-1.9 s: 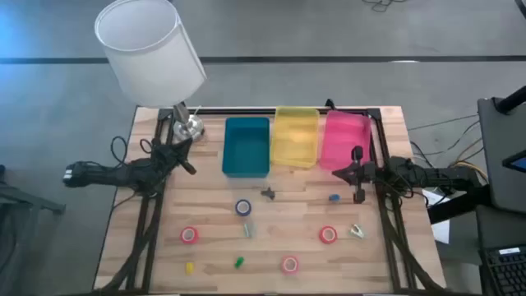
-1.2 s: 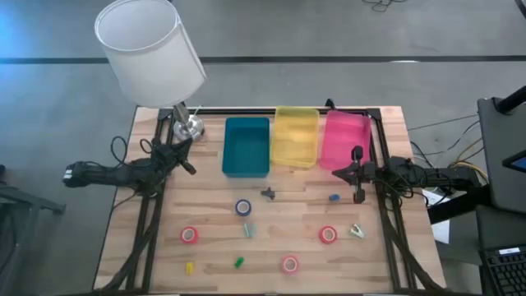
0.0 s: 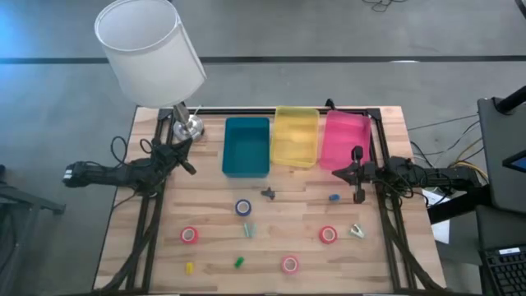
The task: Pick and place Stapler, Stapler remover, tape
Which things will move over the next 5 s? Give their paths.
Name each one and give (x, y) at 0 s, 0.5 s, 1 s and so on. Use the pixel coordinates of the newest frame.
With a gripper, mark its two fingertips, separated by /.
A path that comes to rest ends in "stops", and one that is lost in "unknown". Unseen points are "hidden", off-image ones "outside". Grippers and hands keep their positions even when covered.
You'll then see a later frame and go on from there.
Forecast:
robot's left gripper: (192, 140)/(192, 140) (192, 140)/(192, 140) (192, 140)/(192, 140) (192, 140)/(192, 140) (192, 140)/(192, 140) (191, 139)/(191, 139) (193, 140)/(193, 140) (198, 144)/(202, 151) (207, 153)/(210, 163) (218, 198)/(220, 208) (202, 245)/(208, 252)
robot's right gripper: (332, 174)/(332, 173) (332, 173)/(332, 173) (332, 173)/(332, 173) (332, 173)/(332, 173) (332, 173)/(332, 173) (336, 168)/(336, 168) (341, 148)/(341, 148) (347, 150)/(347, 147) (350, 149)/(353, 141) stops

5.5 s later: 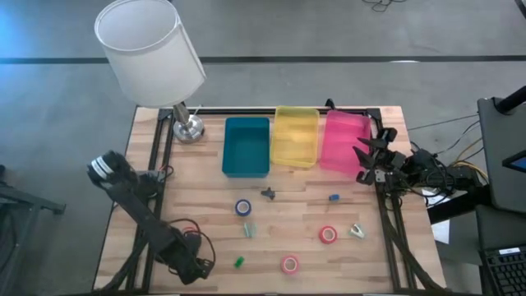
robot's left gripper: (187, 272)/(196, 276) (189, 269)/(196, 272) (202, 255)/(204, 256) (209, 210)/(212, 212) (236, 157)/(238, 159) (247, 139)/(249, 142) (253, 137)/(255, 140) (254, 132)/(257, 138) (264, 138)/(267, 144) (269, 150)/(271, 156) (270, 150)/(272, 156)
robot's right gripper: (353, 146)/(356, 139) (354, 145)/(358, 138) (338, 150)/(341, 142) (315, 162)/(316, 154) (306, 167)/(307, 159) (305, 168)/(306, 161) (303, 171)/(305, 165) (302, 179)/(304, 171) (314, 183)/(316, 175) (325, 195)/(325, 188) (335, 198)/(335, 191)

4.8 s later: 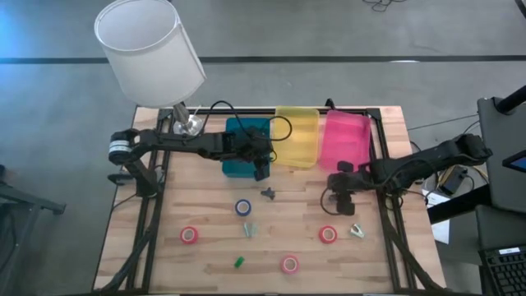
small blue stapler: (334, 197) (321, 192) (314, 190) hidden hidden hidden hidden (300, 190) (277, 175) (255, 160) hidden
robot's left gripper: (270, 150)/(272, 156) (270, 150)/(272, 156) (270, 150)/(272, 156) (271, 149)/(273, 156) (271, 150)/(273, 156) (271, 150)/(273, 156) (270, 151)/(272, 157) (249, 146)/(251, 153) (242, 152)/(244, 158) (239, 144)/(242, 150) (238, 142)/(240, 148)
robot's right gripper: (332, 197)/(332, 190) (335, 200)/(335, 194) (313, 195)/(313, 187) (312, 196)/(312, 185) (311, 195)/(313, 184) (313, 194)/(314, 188) (313, 193)/(313, 190) (302, 193)/(302, 190) (276, 176)/(277, 173) (251, 159)/(252, 156) (255, 163)/(256, 158)

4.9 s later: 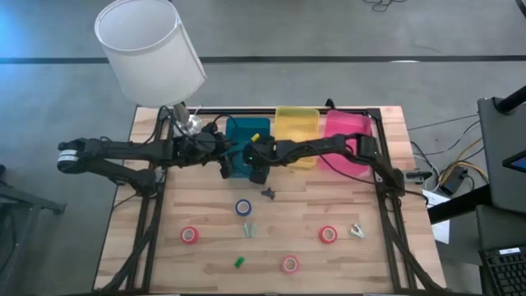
robot's left gripper: (238, 142)/(240, 148) (237, 142)/(240, 148) (237, 149)/(239, 156) (240, 177)/(241, 183) (249, 226)/(249, 230) (241, 250)/(245, 257) (244, 249)/(248, 255) (237, 252)/(241, 257) (232, 253)/(235, 259) (236, 253)/(239, 260) (236, 256)/(239, 262)
robot's right gripper: (254, 162)/(255, 158) (256, 162)/(258, 155) (268, 167)/(270, 159) (297, 192)/(299, 184) (312, 187)/(314, 179) (312, 179)/(313, 170) (306, 177)/(306, 168) (291, 180)/(291, 170) (271, 181)/(271, 171) (271, 191)/(272, 181) (275, 196)/(276, 187)

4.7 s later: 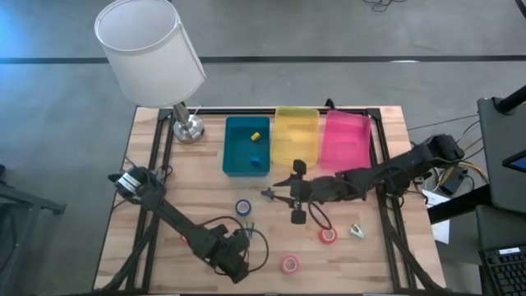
small green stapler: hidden hidden (239, 264) hidden hidden hidden hidden hidden hidden hidden (244, 150)
robot's left gripper: (237, 254)/(240, 260) (238, 258)/(241, 264) (239, 264)/(243, 270) (241, 263)/(244, 270) (243, 265)/(246, 271) (243, 253)/(244, 256) (247, 171)/(249, 174) (247, 144)/(249, 146) (245, 144)/(248, 150) (256, 148)/(259, 155) (254, 186)/(256, 194)
robot's right gripper: (273, 195)/(274, 186) (275, 199)/(277, 189) (275, 202)/(277, 193) (275, 202)/(277, 193) (275, 202)/(276, 193) (275, 202)/(277, 193) (277, 208)/(279, 199) (278, 197)/(280, 188) (281, 195)/(282, 186) (291, 201)/(292, 192) (305, 207)/(307, 198)

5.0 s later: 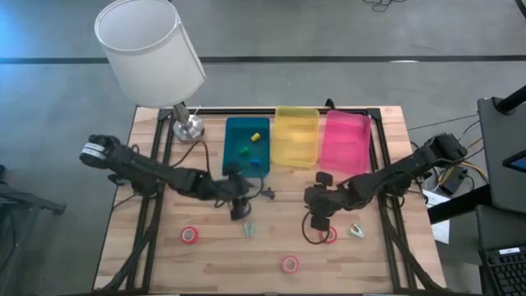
dark gray staple remover: (268, 193) (268, 193) (268, 193) (268, 193) (268, 192) (276, 194) (279, 186) hidden hidden hidden hidden
robot's left gripper: (254, 186)/(256, 194) (251, 199)/(252, 207) stops
robot's right gripper: (305, 207)/(307, 198) (283, 201)/(284, 193) (272, 199)/(273, 192) (270, 195)/(272, 188) (271, 192)/(271, 190) (277, 189)/(277, 189) (281, 178)/(281, 178) (305, 131)/(305, 131) (302, 135)/(302, 135) stops

